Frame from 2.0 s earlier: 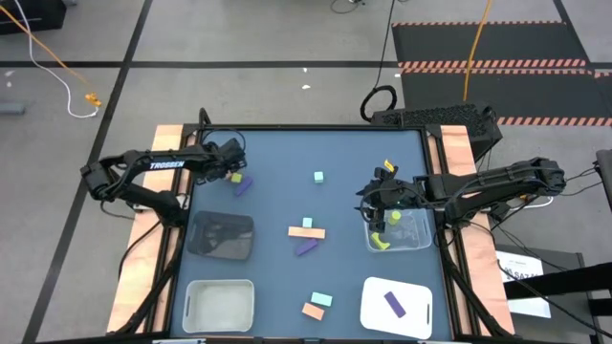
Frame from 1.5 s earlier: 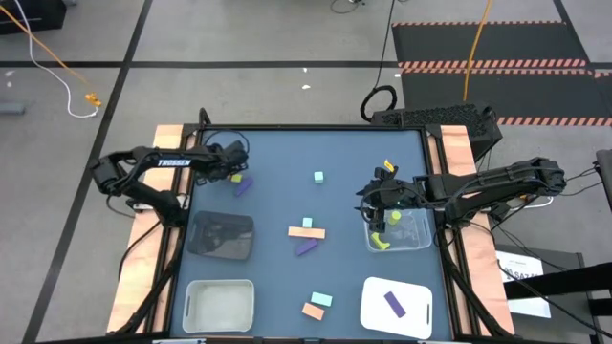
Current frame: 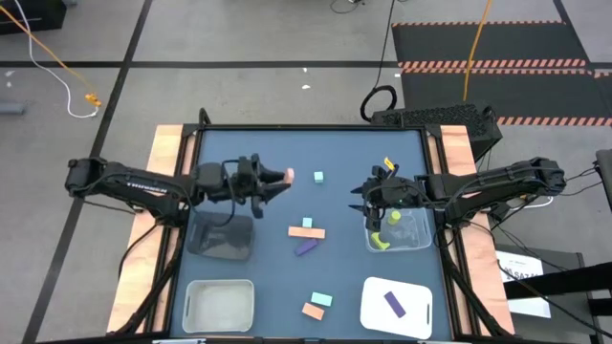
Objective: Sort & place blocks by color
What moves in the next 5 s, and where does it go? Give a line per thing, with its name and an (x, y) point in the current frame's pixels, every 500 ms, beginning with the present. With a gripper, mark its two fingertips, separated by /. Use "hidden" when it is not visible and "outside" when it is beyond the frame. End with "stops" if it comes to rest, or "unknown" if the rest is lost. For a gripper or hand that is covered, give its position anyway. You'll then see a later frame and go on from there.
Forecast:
short orange block: (289, 176) (258, 224) (232, 251) (235, 250) (245, 240) stops
robot's left gripper: (290, 178)/(290, 185) (266, 240)/(267, 243) (225, 249)/(230, 251) (221, 251)/(234, 255) (253, 231)/(256, 239) (272, 203)/(265, 224) (255, 168)/(266, 182) (230, 177)/(247, 186) (230, 186)/(247, 193) (238, 188)/(243, 190) (265, 183)/(269, 186)
robot's right gripper: (349, 205)/(351, 193) (347, 205)/(349, 192) (347, 205)/(349, 192) (347, 205)/(349, 192) (347, 204)/(349, 192) (345, 204)/(347, 191) (345, 204)/(347, 191) (345, 204)/(347, 191) (345, 204)/(347, 191) (343, 205)/(344, 192) (341, 187)/(346, 176)

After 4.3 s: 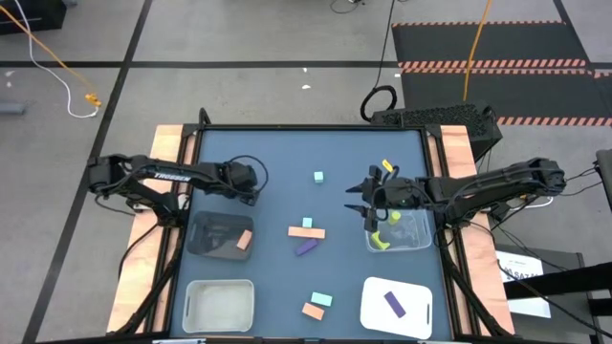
purple block: hidden hidden (292, 171) (297, 177) (302, 183) (305, 186) (314, 190) (336, 208) (379, 285) (380, 297) (381, 309)
robot's left gripper: (234, 187)/(247, 193) (245, 188)/(249, 190) (291, 172)/(293, 176) (299, 174)/(300, 180) (304, 190)/(304, 196) (304, 189)/(304, 195) (303, 181)/(305, 199) (300, 184)/(303, 200) (292, 181)/(297, 191) (288, 181)/(293, 191) (286, 180)/(292, 190)
robot's right gripper: (344, 205)/(346, 192) (340, 201)/(342, 188) (338, 182)/(341, 172) (324, 186)/(324, 175) (305, 194)/(304, 181) (298, 188)/(298, 183) (308, 176)/(308, 170) (332, 212)/(331, 209) (367, 279)/(367, 276) (377, 307)/(381, 303) (373, 307)/(375, 299)

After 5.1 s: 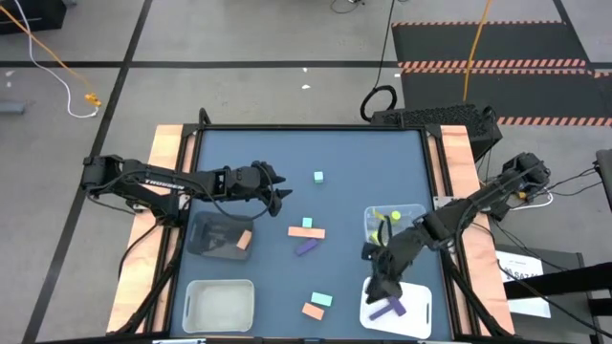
teal cube: (307, 223) (307, 223) (307, 223) (307, 223) (307, 223) (307, 223) (308, 223) (309, 217) (311, 200) (311, 181) (306, 190)
robot's left gripper: (286, 180)/(292, 190) (286, 184)/(292, 194) (298, 183)/(304, 193) (308, 199)/(314, 209) (308, 212)/(311, 225) (306, 213)/(308, 226) (308, 215)/(309, 228) (308, 214)/(310, 224) (313, 208)/(315, 215) (312, 168)/(315, 177) (308, 177)/(311, 185)
robot's right gripper: (368, 302)/(367, 294) (342, 251)/(341, 241) (338, 216)/(339, 205) (345, 218)/(346, 207) (348, 220)/(349, 209) (348, 220)/(349, 209) (348, 220)/(349, 209) (349, 220)/(349, 209) (349, 220)/(350, 209) (343, 212)/(345, 200) (336, 211)/(336, 198)

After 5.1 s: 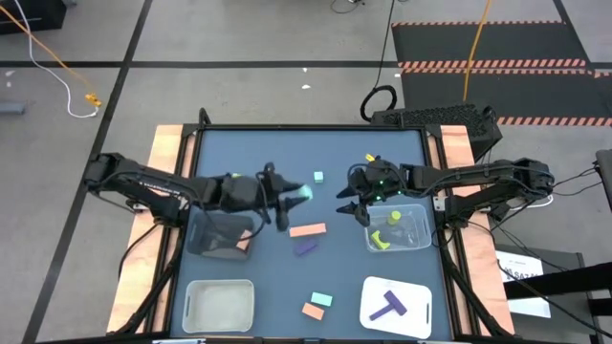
teal cube: (305, 192) (258, 269) hidden hidden (229, 312) stops
teal cube: (318, 177) (318, 177) (318, 177) (318, 177) (318, 177) (318, 177) hidden hidden hidden (311, 165) (317, 165)
robot's left gripper: (305, 190)/(308, 198) (259, 265)/(261, 271) (219, 292)/(225, 297) (218, 296)/(228, 302) (232, 301)/(239, 311) (257, 271)/(265, 280) (267, 257)/(273, 267) (267, 253)/(272, 263) (268, 251)/(273, 262) (275, 228)/(279, 241) (289, 192)/(294, 208)
robot's right gripper: (335, 210)/(336, 198) (334, 209)/(334, 197) (334, 210)/(334, 196) (332, 208)/(331, 194) (321, 187)/(325, 174) (309, 176)/(317, 166) (310, 174)/(320, 168) (311, 180)/(321, 173) (311, 178)/(316, 175) (301, 172)/(305, 168) (311, 164)/(312, 159)

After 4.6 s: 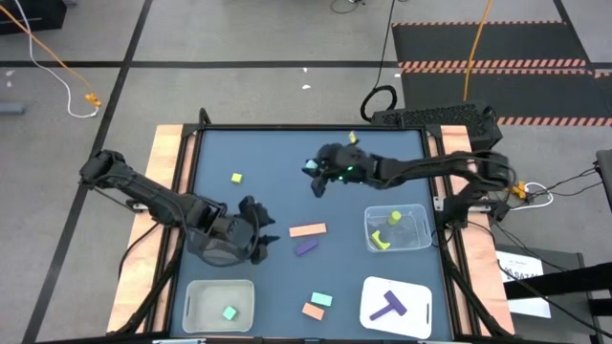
teal cube: (311, 165) (318, 165) (325, 165) (324, 162) (318, 164) (317, 166) (310, 166) (304, 165) (304, 213) (296, 261) hidden
robot's left gripper: (276, 222)/(280, 237) (291, 186)/(296, 202) (299, 162)/(307, 178) (308, 167)/(315, 183) (316, 162)/(323, 177) (317, 160)/(321, 169) (308, 159)/(313, 166) (302, 152)/(309, 159) (307, 210)/(311, 220) (295, 268)/(295, 277) (229, 298)/(235, 302)
robot's right gripper: (302, 168)/(305, 163) (314, 165)/(315, 161) (320, 167)/(319, 163) (319, 160)/(319, 157) (310, 165)/(310, 161) (310, 166)/(309, 162) (321, 164)/(320, 152) (328, 189)/(329, 176) (328, 206)/(327, 190) (321, 211)/(321, 196) (319, 214)/(320, 200)

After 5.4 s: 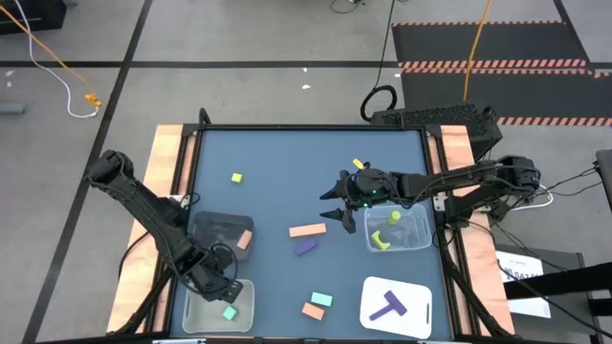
long orange block: (307, 229) (307, 229) (307, 229) (307, 229) (307, 228) (308, 226) (307, 176) (309, 162) (312, 160) (313, 167) (315, 166)
robot's left gripper: (219, 294)/(227, 298) (219, 297)/(230, 304) (255, 280)/(262, 290) (279, 254)/(283, 264) (283, 248)/(287, 259) (283, 248)/(287, 259) (287, 227)/(293, 239) (299, 191)/(307, 203) (297, 161)/(307, 170) (305, 166)/(308, 170) (307, 164)/(309, 167)
robot's right gripper: (319, 215)/(319, 200) (319, 214)/(320, 199) (316, 224)/(317, 209) (318, 233)/(318, 218) (319, 235)/(319, 222) (319, 229)/(319, 222) (318, 185)/(320, 178) (322, 168)/(324, 160) (327, 163)/(330, 156) (325, 173)/(328, 166) (328, 177)/(336, 159)

